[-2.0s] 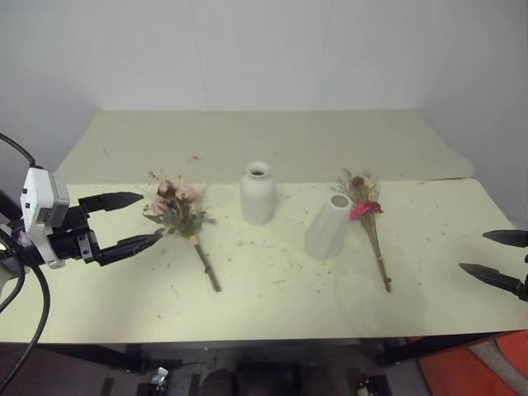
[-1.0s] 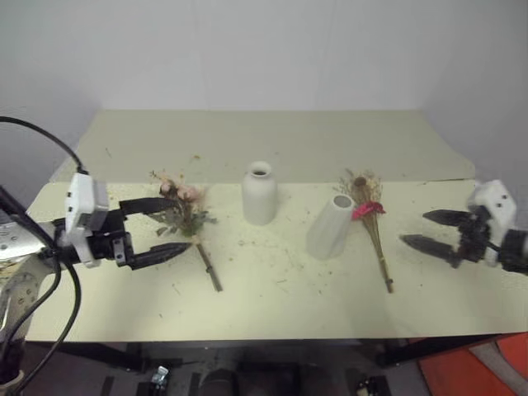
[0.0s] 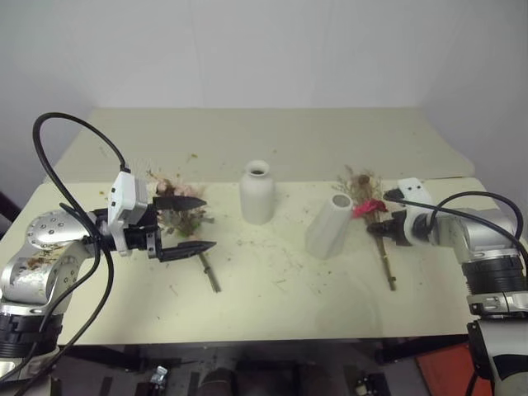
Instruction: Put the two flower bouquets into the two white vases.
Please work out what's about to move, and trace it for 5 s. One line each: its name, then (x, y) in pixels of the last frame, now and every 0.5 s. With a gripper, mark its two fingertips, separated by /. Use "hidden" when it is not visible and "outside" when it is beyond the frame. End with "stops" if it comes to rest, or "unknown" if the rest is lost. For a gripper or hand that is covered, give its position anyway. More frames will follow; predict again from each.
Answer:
dried bouquet with magenta daisies: (369, 212) (374, 196) (436, 63) (416, 73) (409, 83) (400, 88) (389, 89) (391, 94) (393, 100) (373, 111) (351, 127)
left gripper: (207, 203)/(217, 243) (206, 205)/(216, 245) (202, 200)/(213, 241) (200, 197)/(211, 238) stops
right gripper: (381, 226)/(366, 229) (382, 216)/(375, 217) (415, 97)/(409, 97) (390, 110)/(384, 109) (381, 128)/(375, 127) (373, 133)/(366, 135) (364, 134)/(357, 136) (365, 141)/(359, 143) (367, 148)/(360, 150) (351, 165)/(345, 167) (353, 175)/(332, 194)

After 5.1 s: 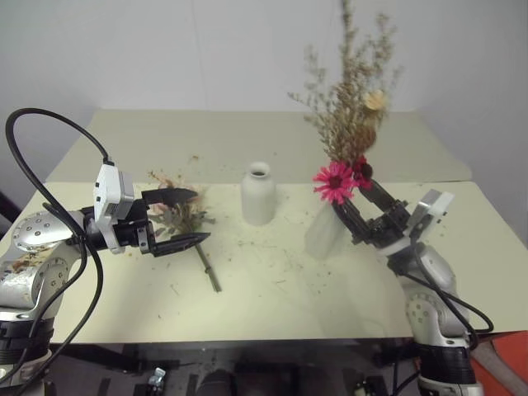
dried bouquet with magenta daisies: (347, 130) (353, 145) stops
pale pink rose bouquet: (184, 219) (184, 219) (187, 219) (191, 218) (173, 181) (142, 120) (156, 54) (205, 43) (232, 57) (242, 64) (253, 72)
left gripper: (198, 194)/(210, 234) (191, 198)/(209, 231) (185, 212)/(209, 229) (188, 228)/(209, 230) (178, 205)/(193, 204) (157, 159)/(169, 160) (179, 92)/(187, 92) (224, 71)/(230, 70) (248, 95)/(254, 95) (256, 107)/(261, 107) (263, 119)/(269, 120)
right gripper: (355, 177)/(330, 200) (378, 210)/(351, 233) (370, 223)/(354, 256) (356, 232)/(348, 272) (356, 236)/(348, 275) (359, 238)/(347, 274) (356, 242)/(333, 273) (349, 244)/(318, 275) stops

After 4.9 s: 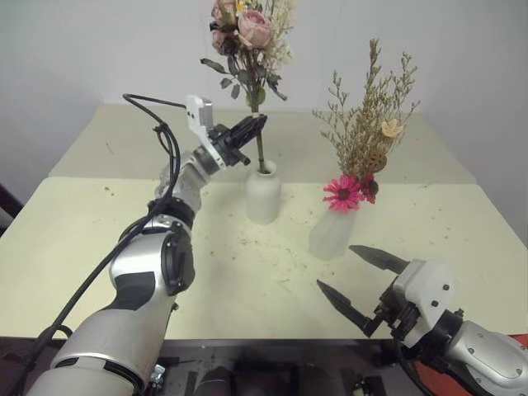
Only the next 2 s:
pale pink rose bouquet: (251, 69) (263, 82) (256, 96) (252, 108) (252, 108)
left gripper: (262, 116)/(267, 116) (267, 132)/(274, 136) (251, 147)/(270, 164) (209, 167)/(218, 189) (150, 196)/(158, 221)
right gripper: (348, 247)/(316, 280) (347, 239)/(313, 271) (344, 240)/(311, 272) (359, 243)/(329, 275) (415, 242)/(384, 274)

